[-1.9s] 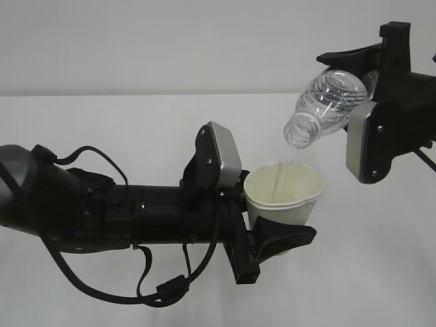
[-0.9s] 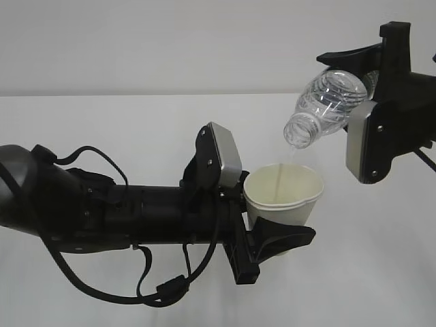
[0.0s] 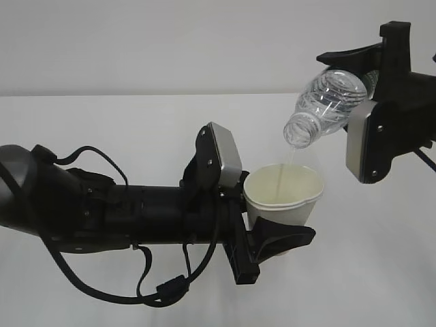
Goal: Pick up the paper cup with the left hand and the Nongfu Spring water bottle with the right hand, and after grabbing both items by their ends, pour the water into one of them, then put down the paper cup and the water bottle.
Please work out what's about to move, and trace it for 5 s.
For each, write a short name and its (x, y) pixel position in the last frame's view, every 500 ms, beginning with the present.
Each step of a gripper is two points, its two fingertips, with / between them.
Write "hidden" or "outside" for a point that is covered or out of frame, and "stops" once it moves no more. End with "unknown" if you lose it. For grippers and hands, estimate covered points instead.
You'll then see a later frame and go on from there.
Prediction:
white paper cup: (283, 206) (283, 206) (283, 206) (283, 206) (283, 206) (283, 206) (283, 206) (284, 209) (284, 211) (285, 215) (285, 215)
robot's left gripper: (295, 203)/(309, 232) (295, 203)/(309, 232) (295, 203)/(309, 232) (295, 203)/(309, 232) (295, 203)/(309, 232) (295, 203)/(309, 232) (295, 203)/(309, 232) (295, 206)/(310, 236) (297, 209)/(310, 239) (298, 213)/(311, 245) (298, 213)/(311, 245)

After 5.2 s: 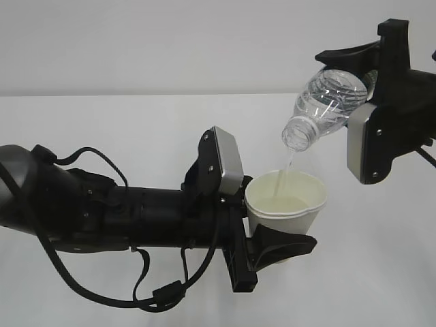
white paper cup: (285, 213) (285, 213) (285, 213) (285, 213) (285, 213) (285, 213) (285, 213) (285, 213) (284, 210) (284, 208) (283, 204)
clear water bottle with green label: (339, 99) (339, 98) (340, 96) (340, 93) (340, 92) (341, 91) (341, 91) (341, 91) (341, 91) (341, 91) (341, 87)
robot's left gripper: (298, 211)/(311, 241) (297, 211)/(311, 241) (297, 211)/(311, 241) (297, 211)/(311, 241) (297, 211)/(311, 241) (297, 210)/(311, 241) (297, 210)/(311, 240) (297, 210)/(311, 240) (296, 206)/(310, 235) (296, 205)/(310, 234) (294, 200)/(309, 228)
robot's right gripper: (322, 96)/(322, 60) (323, 94)/(322, 59) (322, 93)/(322, 57) (323, 89)/(323, 53) (323, 87)/(324, 52) stops

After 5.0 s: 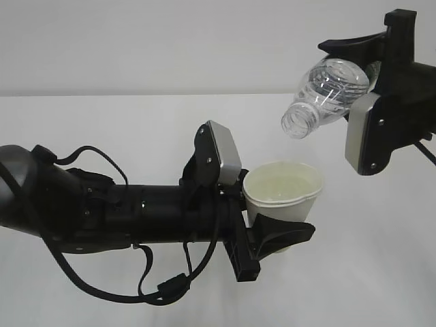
white paper cup: (283, 204) (281, 202) (281, 200) (280, 198) (280, 198) (280, 197) (279, 194) (278, 193) stops
clear water bottle with green label: (341, 88) (343, 81) (354, 62) (364, 43) (384, 32) (395, 32) (407, 33) (396, 63) (384, 85) (373, 95) (362, 104)
robot's left gripper: (294, 200)/(309, 228) (293, 198)/(309, 225) (292, 194)/(308, 220) (292, 194)/(308, 220) (292, 194)/(308, 220) (292, 193)/(307, 219) (290, 191)/(307, 216) (290, 190)/(306, 215) stops
robot's right gripper: (322, 86)/(325, 50) (320, 85)/(326, 47) (323, 79)/(336, 39) (333, 64)/(356, 29) (352, 49)/(384, 22) (363, 50)/(396, 32) (376, 53)/(410, 41) (364, 82)/(395, 72) (353, 102)/(383, 97) (355, 119)/(384, 116) (343, 119)/(371, 117)

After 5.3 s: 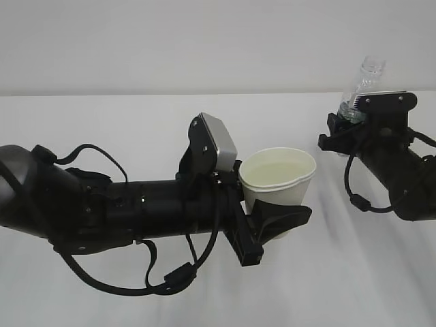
white paper cup: (277, 190) (276, 189) (276, 187) (276, 187) (276, 187) (274, 184) (271, 183) (265, 175) (228, 153) (188, 131) (141, 114)
clear water bottle with green label: (356, 110) (345, 119) (338, 125) (339, 119) (340, 122) stops
robot's left gripper: (289, 187)/(306, 211) (288, 186)/(305, 209) (287, 184)/(304, 208) (287, 184)/(304, 208) (287, 184)/(304, 207) (286, 182)/(303, 204) (283, 181)/(300, 203) (275, 174)/(294, 194) (240, 151)/(258, 166) (197, 131)/(215, 142) (151, 116)/(168, 123)
robot's right gripper: (334, 121)/(359, 118) (324, 129)/(347, 126) (316, 136)/(339, 133) (316, 128)/(342, 124) (317, 126)/(349, 121) (326, 122)/(361, 117) (342, 123)/(380, 118) (365, 125)/(408, 117) (381, 111)/(426, 103) (379, 119)/(423, 111) (378, 122)/(422, 114)

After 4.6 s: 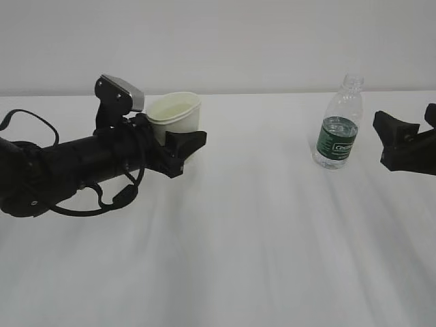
white paper cup: (175, 125) (128, 110) (89, 101) (71, 97) (73, 117) (74, 137) (76, 145) stops
robot's left gripper: (185, 126)/(202, 137) (138, 112)/(156, 119) (98, 104)/(117, 109) (78, 98)/(98, 102) (80, 121)/(99, 124) (77, 136)/(97, 138) (79, 145)/(98, 147) (76, 146)/(102, 149) (70, 139)/(98, 142) (60, 155)/(90, 158) (40, 155)/(73, 159)
robot's right gripper: (379, 121)/(423, 112) (378, 122)/(422, 114) (378, 123)/(422, 114) (377, 123)/(421, 115) (376, 127)/(420, 118) (374, 131)/(418, 122) (370, 138)/(413, 128) (369, 141)/(411, 131) (369, 142)/(411, 131) (369, 141)/(411, 132) (371, 136)/(414, 127)

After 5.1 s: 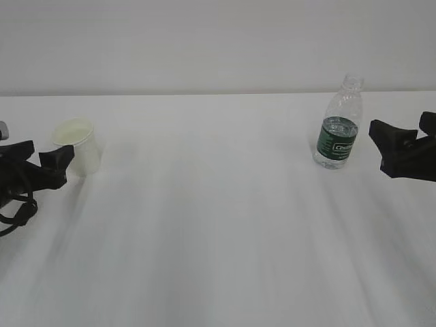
robot's left gripper: (35, 145)/(68, 149) (8, 101)/(45, 104) outside/(12, 67) outside outside outside outside outside outside stops
robot's right gripper: (374, 129)/(418, 121) (386, 115)/(431, 107) (410, 98)/outside outside outside outside outside outside outside stops

